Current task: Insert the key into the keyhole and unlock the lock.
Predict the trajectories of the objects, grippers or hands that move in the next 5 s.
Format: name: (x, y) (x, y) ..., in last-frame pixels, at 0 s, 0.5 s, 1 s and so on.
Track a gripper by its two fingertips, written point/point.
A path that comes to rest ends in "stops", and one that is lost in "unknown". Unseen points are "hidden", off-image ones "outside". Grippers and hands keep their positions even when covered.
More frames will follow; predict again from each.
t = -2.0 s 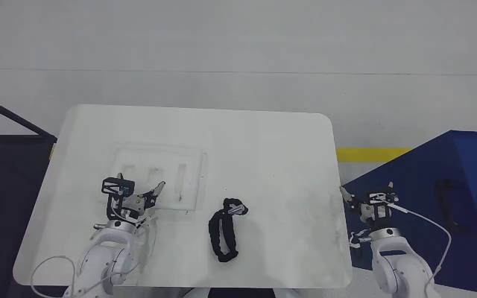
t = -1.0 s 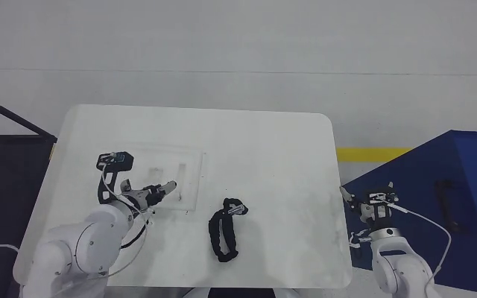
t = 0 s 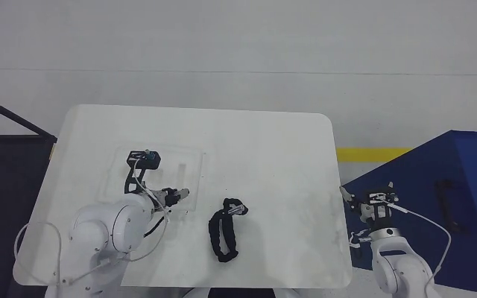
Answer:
silver key: hidden hidden hidden hidden hidden hidden hidden (176, 195) (172, 191) (165, 187) (158, 187)
robot's left gripper: (142, 190)/(190, 191) (153, 192)/(196, 195) (157, 196)/(186, 199) (169, 196)/(188, 199) (170, 195)/(187, 198) (175, 197)/(182, 198) (174, 195)/(183, 196) (177, 195)/(178, 195) (164, 190)/(164, 190) (159, 183)/(159, 183) (141, 186)/(140, 186)

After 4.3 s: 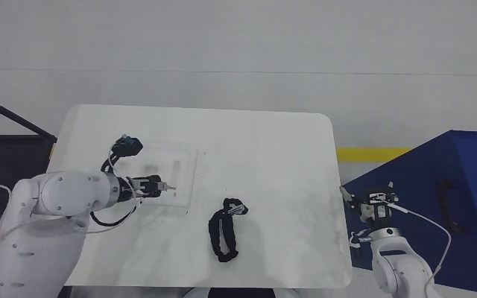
silver key: (168, 187) (161, 187) (154, 186) (148, 184) (147, 178) (137, 176) (133, 176) stops
robot's left gripper: (163, 185)/(164, 185) (144, 184)/(144, 184) (141, 186)/(141, 186) (141, 186)/(141, 186) (137, 179)/(137, 179) (124, 176)/(123, 176) stops
robot's right gripper: (338, 189)/(386, 183) (338, 189)/(386, 183) (338, 189)/(386, 183) (338, 189)/(386, 183) (338, 189)/(386, 183) (338, 189)/(385, 183) (308, 208)/(346, 194) (298, 214)/(333, 198) (253, 238)/(292, 217) (244, 235)/(281, 217) (206, 241)/(249, 222)

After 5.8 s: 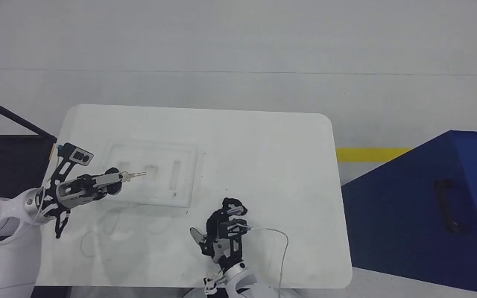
black chain lock with silver cylinder: (225, 227) (223, 222) (223, 219) (223, 213) (224, 207) (224, 203) (224, 203) (224, 203) (224, 203) (224, 202) (225, 198)
robot's right gripper: (190, 231)/(229, 222) (194, 218)/(232, 214) (187, 217)/(224, 213) (201, 199)/(229, 201) (228, 180)/(256, 189) (222, 200)/(251, 205) (217, 197)/(242, 204) (186, 202)/(219, 202) (196, 190)/(227, 198) (210, 184)/(231, 194) (219, 177)/(233, 186)

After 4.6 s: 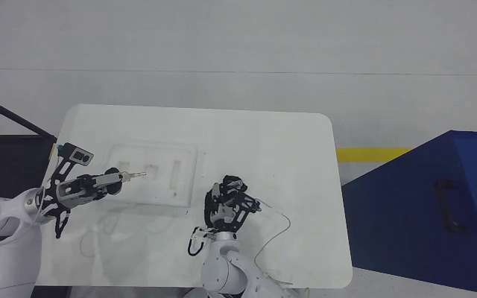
black chain lock with silver cylinder: (224, 202) (225, 197) (221, 195) (228, 203) (222, 211) (204, 215) (202, 219) (206, 215) (206, 215) (204, 215) (200, 215)
robot's right gripper: (214, 183)/(231, 192) (220, 176)/(233, 184) (220, 175)/(221, 175) (228, 198)/(229, 198) (233, 198)/(234, 198) (190, 211)/(191, 210) (193, 212)/(194, 210) (202, 211)/(203, 209) (202, 211)/(203, 209) (201, 212)/(202, 210) (199, 218)/(199, 216)

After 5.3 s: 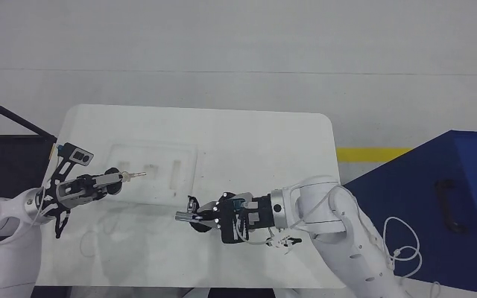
silver key: (133, 176) (137, 188) (139, 192) (147, 197) (156, 204) (163, 208) (165, 206) (166, 209) stops
robot's left gripper: (124, 176)/(123, 176) (128, 191)/(128, 191) (129, 188)/(128, 188) (133, 198)/(132, 198) (145, 203)/(145, 203) (153, 208)/(152, 208) (154, 206)/(154, 206) (156, 209)/(156, 209) (155, 208)/(154, 208) (156, 210)/(156, 210) (160, 215)/(160, 215)
robot's right gripper: (198, 218)/(198, 217) (200, 215)/(200, 214) (199, 209)/(199, 207) (206, 211)/(206, 210) (202, 213)/(202, 213) (198, 216)/(198, 215) (197, 218)/(197, 217) (197, 219)/(197, 218) (196, 219)/(196, 218) (194, 221)/(194, 220) (192, 222)/(192, 221)

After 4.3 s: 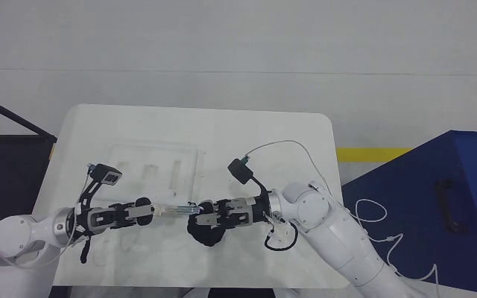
silver key: (165, 209) (167, 211) (168, 212) (167, 216) (168, 218) (168, 219) (168, 219) (169, 217) (172, 215) (178, 212) (181, 211)
robot's left gripper: (155, 209)/(155, 209) (159, 213)/(159, 213) (160, 210)/(148, 209) (162, 214)/(144, 216) (161, 220)/(161, 220) (161, 222)/(161, 222) (161, 222)/(161, 222) (161, 222)/(161, 222) (168, 217)/(168, 218) (176, 217)/(176, 217) (178, 215)/(178, 215)
robot's right gripper: (195, 220)/(195, 219) (193, 222)/(193, 221) (194, 219)/(194, 219) (190, 221)/(190, 220) (186, 225)/(186, 225) (187, 222)/(187, 221) (187, 222)/(187, 221) (187, 222)/(187, 221) (187, 219)/(187, 218) (188, 217)/(188, 217) (190, 214)/(190, 214)

